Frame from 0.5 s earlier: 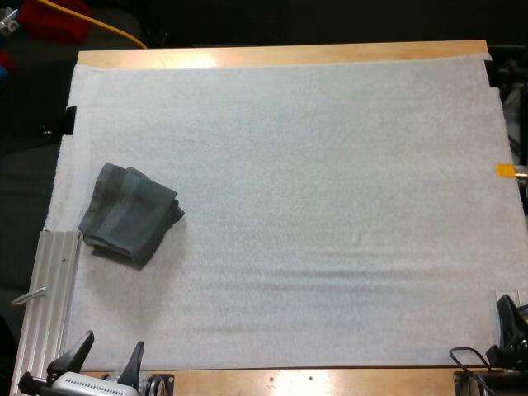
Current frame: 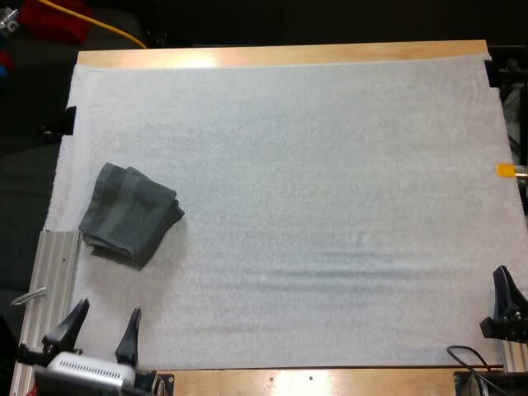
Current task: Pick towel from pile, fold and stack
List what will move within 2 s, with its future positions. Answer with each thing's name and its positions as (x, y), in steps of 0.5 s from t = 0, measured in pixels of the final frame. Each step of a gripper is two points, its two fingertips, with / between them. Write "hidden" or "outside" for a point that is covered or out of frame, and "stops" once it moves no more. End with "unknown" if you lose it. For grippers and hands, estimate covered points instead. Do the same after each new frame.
robot's left gripper: (88, 308)/(134, 315) (119, 286)/(159, 291) stops
robot's right gripper: (500, 273)/outside (485, 276)/outside (469, 285)/(508, 281) stops

